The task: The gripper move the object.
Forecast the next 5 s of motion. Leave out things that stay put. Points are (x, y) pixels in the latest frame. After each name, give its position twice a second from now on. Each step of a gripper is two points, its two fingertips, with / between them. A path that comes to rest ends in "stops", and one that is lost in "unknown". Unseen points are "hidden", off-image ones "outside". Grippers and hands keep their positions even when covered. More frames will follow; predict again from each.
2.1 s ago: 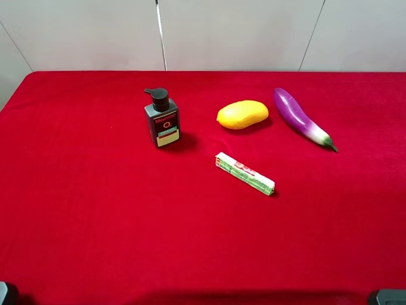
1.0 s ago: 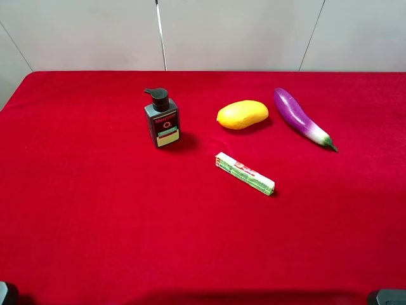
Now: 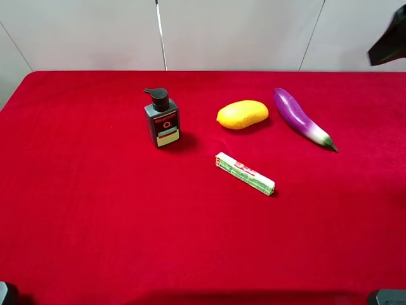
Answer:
purple eggplant: (301, 119) (301, 119) (301, 119) (301, 119) (301, 119) (301, 119) (301, 119) (301, 119) (307, 112) (314, 103) (315, 94)
black robot gripper: (370, 65)/(405, 54) (331, 93)/(372, 79) (305, 112)/(343, 96) (292, 118)/(326, 102) (280, 119)/(311, 103) (278, 127)/(308, 110) (280, 127)/(305, 113) (283, 124)/(300, 114) (288, 116)/(305, 107) (293, 107)/(311, 98) (289, 96)/(311, 86)

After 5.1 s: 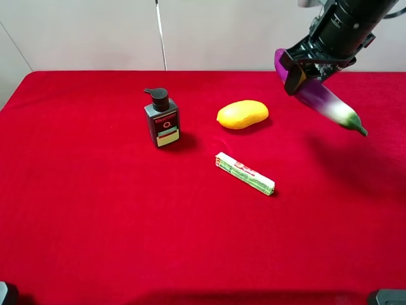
purple eggplant: (315, 93) (281, 113) (247, 133) (199, 131) (154, 131) (125, 140) (124, 146) (126, 149) (120, 156) (117, 162) (115, 168)
black robot gripper: (289, 95)/(311, 85) (251, 116)/(278, 103) (213, 137)/(244, 121) (166, 134)/(196, 118) (124, 134)/(152, 119) (101, 143)/(127, 128) (103, 150)/(127, 135) (106, 154)/(129, 139) (101, 161)/(124, 146) (98, 165)/(125, 146) (95, 168)/(127, 145)

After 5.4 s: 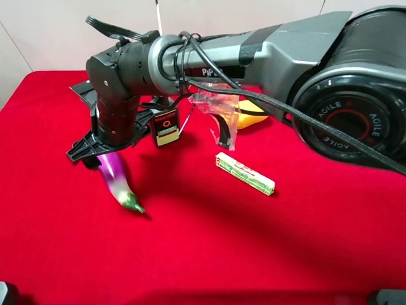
purple eggplant: (114, 172) (120, 171) (138, 168) (152, 166) stops
black robot gripper: (93, 171)/(129, 144) (90, 165)/(129, 138) (88, 156)/(130, 129) (87, 147)/(132, 120) (92, 136)/(141, 104) (85, 107)/(143, 70) (120, 88)/(180, 50) (200, 86)/(258, 50) (266, 125)/(307, 94) (332, 166)/(354, 140) (397, 206)/(402, 186)

